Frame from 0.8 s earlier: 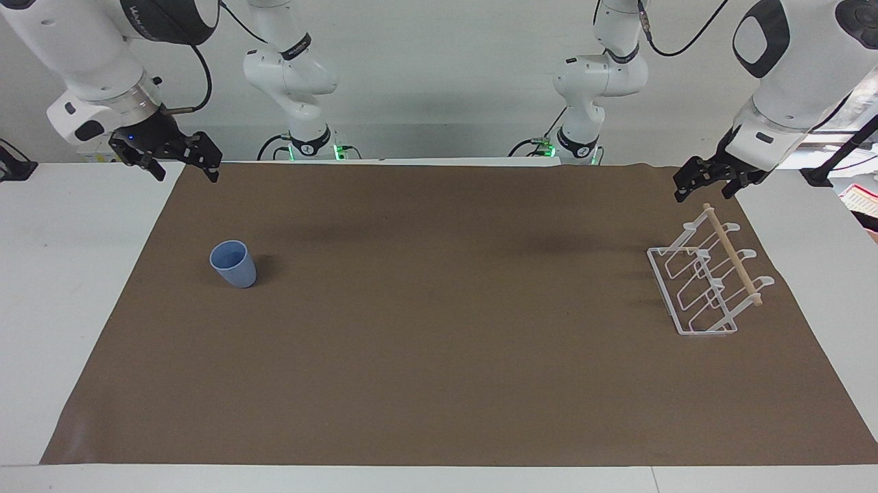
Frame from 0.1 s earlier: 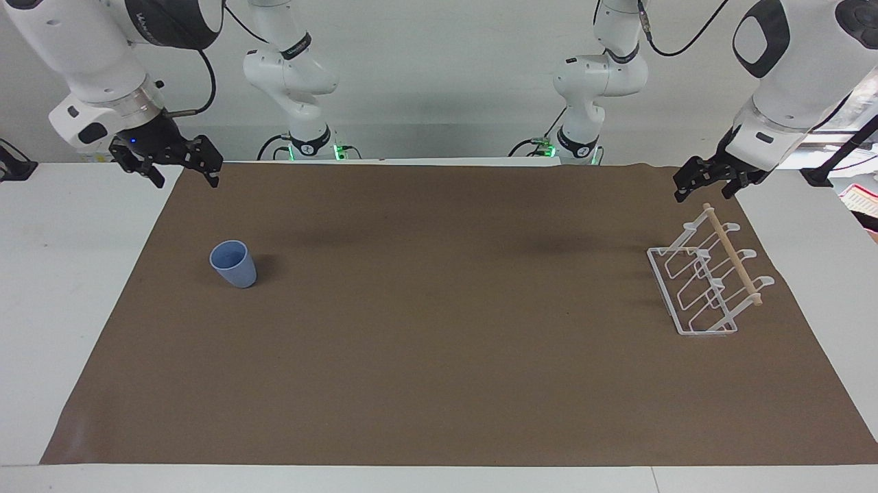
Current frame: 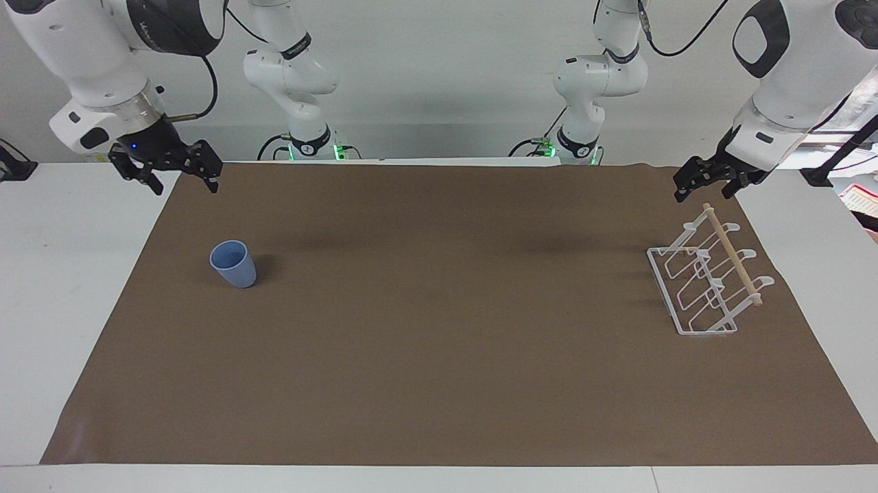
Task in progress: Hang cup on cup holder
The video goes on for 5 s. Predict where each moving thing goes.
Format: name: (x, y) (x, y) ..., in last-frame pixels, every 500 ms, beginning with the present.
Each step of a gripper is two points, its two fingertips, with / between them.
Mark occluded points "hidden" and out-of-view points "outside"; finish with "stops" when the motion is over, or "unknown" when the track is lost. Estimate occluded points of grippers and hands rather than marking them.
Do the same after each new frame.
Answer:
blue cup: (233, 264) (233, 264) (233, 264) (233, 264) (232, 263) (285, 245) (396, 230) (482, 212) (514, 197) stops
robot's left gripper: (681, 197)/(726, 193) (681, 197)/(726, 193) (681, 197)/(726, 193) (681, 197)/(726, 193) (681, 197)/(726, 193) (677, 194)/(722, 190) (609, 188)/(642, 172) (586, 178)/(597, 148) (535, 201)/(535, 169) (543, 219)/(538, 184) (537, 225)/(531, 194)
robot's right gripper: (163, 191)/(214, 189) (178, 259)/(222, 253) (186, 266)/(224, 261) (210, 269)/(229, 265) (218, 269)/(220, 268) (261, 255)/(263, 254) (378, 237)/(379, 236) (480, 216)/(482, 216) (503, 201)/(505, 200) stops

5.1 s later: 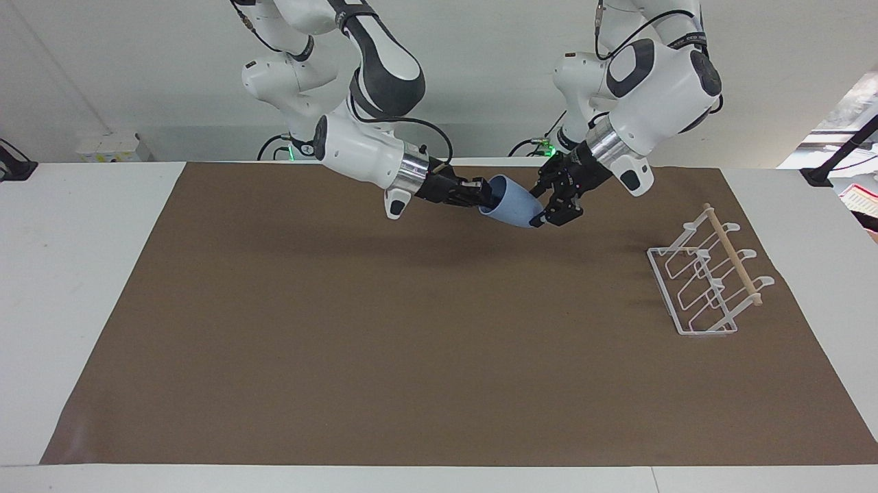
blue cup: (512, 201) (510, 203) (508, 202) (516, 209) (563, 211) (640, 212) (700, 227) (718, 262) (723, 278) (706, 296) (700, 294)
robot's left gripper: (534, 223)/(530, 198) (533, 223)/(529, 199) (529, 221)/(525, 198) (534, 225)/(531, 202) (577, 223)/(580, 200) (659, 217)/(664, 190) (725, 223)/(726, 193) (730, 267)/(728, 237) (733, 282)/(729, 252) (732, 294)/(729, 263) (744, 295)/(735, 253)
robot's right gripper: (499, 206)/(501, 206) (498, 207)/(500, 206) (488, 210)/(504, 206) (403, 230)/(425, 225) (309, 236)/(344, 230) (223, 204)/(269, 204) (183, 163)/(232, 168) stops

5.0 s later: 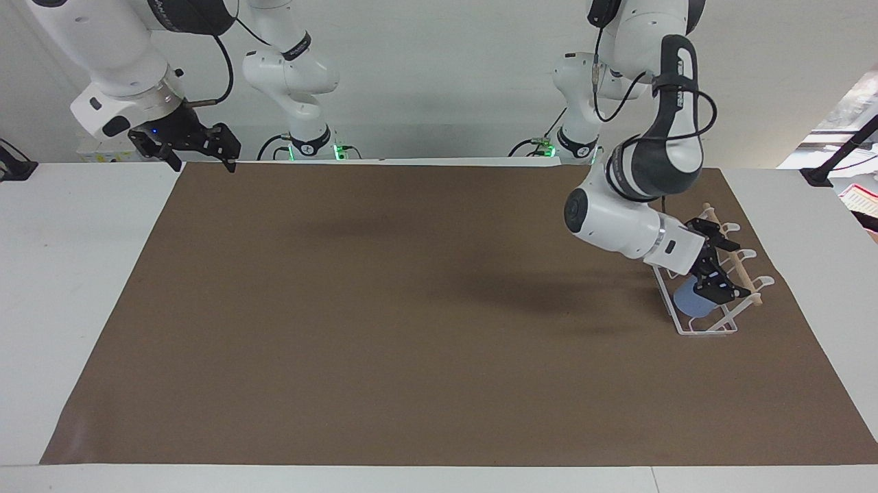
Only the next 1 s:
robot's left gripper: (747, 291)/(738, 248) (759, 255)/(773, 214) (710, 222)/(750, 202)

